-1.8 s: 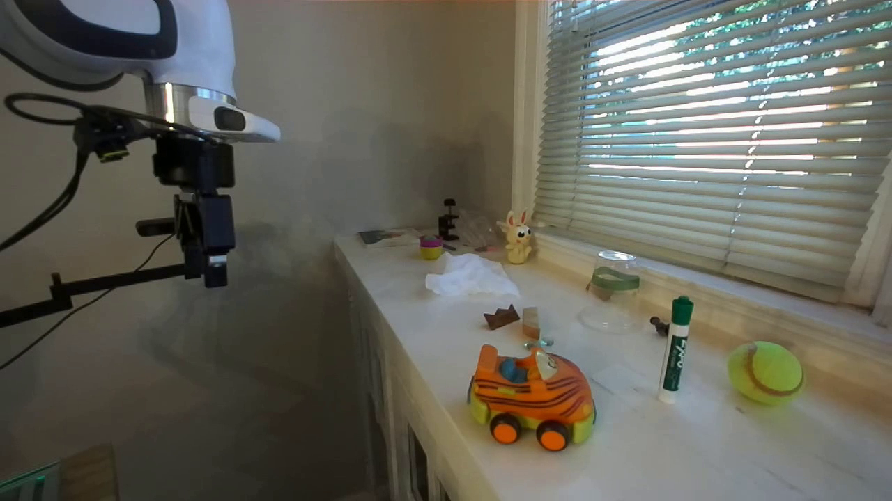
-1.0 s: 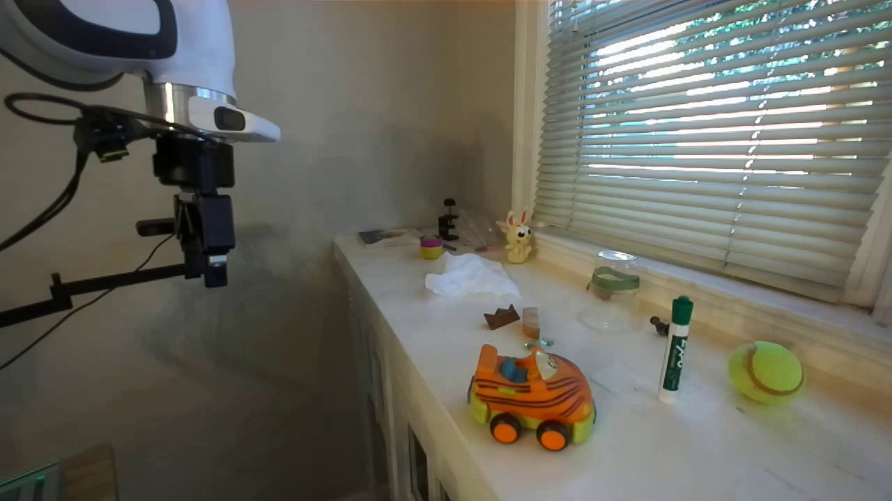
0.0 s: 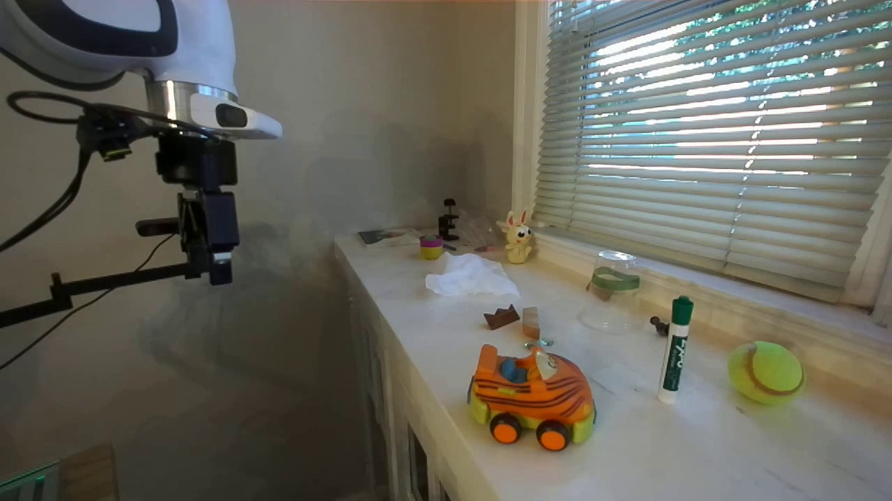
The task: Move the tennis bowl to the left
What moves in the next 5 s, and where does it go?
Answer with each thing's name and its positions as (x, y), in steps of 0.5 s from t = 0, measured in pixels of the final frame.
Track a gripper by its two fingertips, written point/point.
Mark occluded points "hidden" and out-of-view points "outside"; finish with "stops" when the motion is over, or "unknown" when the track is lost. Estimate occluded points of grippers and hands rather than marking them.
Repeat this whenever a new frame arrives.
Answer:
gripper: (222, 281)/(204, 272) (293, 262)/(287, 249) (359, 262)/(361, 245) (364, 258)/(368, 240) (419, 226)/(431, 207) (486, 225)/(492, 204) (562, 209)/(552, 199) (561, 211)/(551, 200) (604, 218)/(581, 205) (685, 235)/(647, 223) (771, 253)/(716, 243)

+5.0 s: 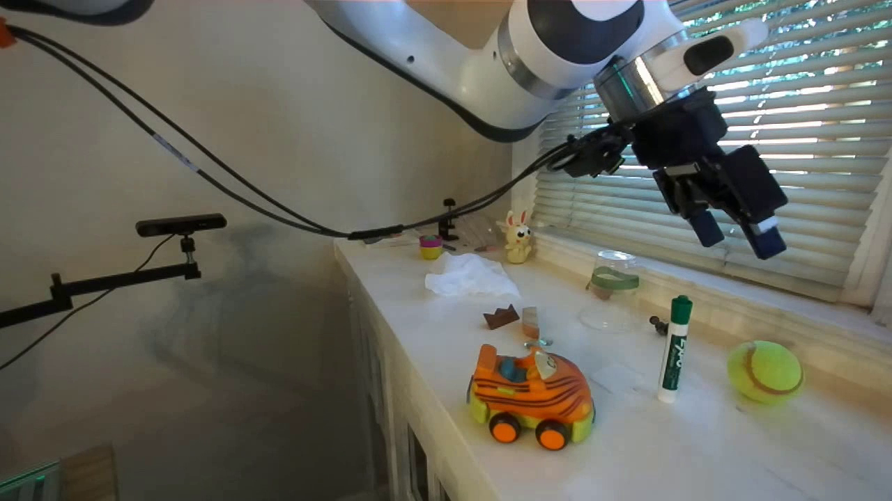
yellow-green tennis ball: (765, 373) (765, 373) (765, 373) (765, 373) (765, 373) (765, 373) (765, 373) (767, 375) (773, 370) (775, 333) (772, 252)
gripper: (771, 253)/(716, 243) (790, 290)/(731, 279) (757, 324)/(707, 305) (753, 349)/(704, 326) (772, 352)/(721, 327) (798, 371)/(742, 342) (811, 372)/(753, 343) (798, 383)/(743, 354) (786, 388)/(748, 367) (789, 365)/(751, 347) (789, 251)/(749, 245)

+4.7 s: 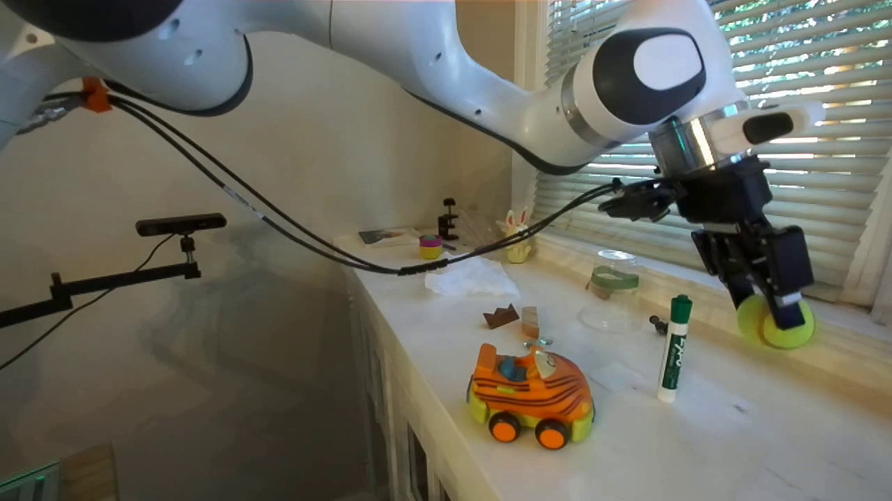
yellow-green tennis ball: (776, 320) (751, 228) (653, 181) (553, 163) (474, 212) (444, 264) (441, 293) (444, 301) (438, 303) stops
gripper: (790, 327)/(751, 313) (783, 218)/(743, 215) (697, 139)/(661, 143) (562, 160)/(535, 159) (482, 209)/(456, 203) (455, 269)/(428, 262) (457, 294)/(424, 289) (468, 298)/(431, 295) (459, 300)/(419, 297) stops

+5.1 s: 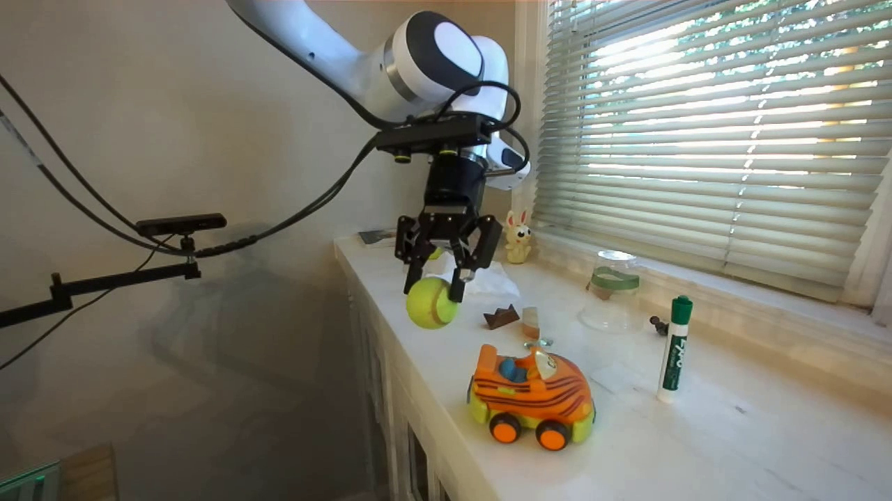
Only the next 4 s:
yellow-green tennis ball: (432, 303) (407, 296) (397, 285) (392, 273) (401, 266) (412, 266) (415, 268) stops
gripper: (454, 300)/(414, 296) (427, 282)/(392, 272) (435, 259)/(403, 240) (453, 251)/(425, 230) (460, 249)/(431, 229) (507, 215)/(469, 210) (524, 185)/(480, 195) (457, 199)/(429, 200) (437, 219)/(419, 208)

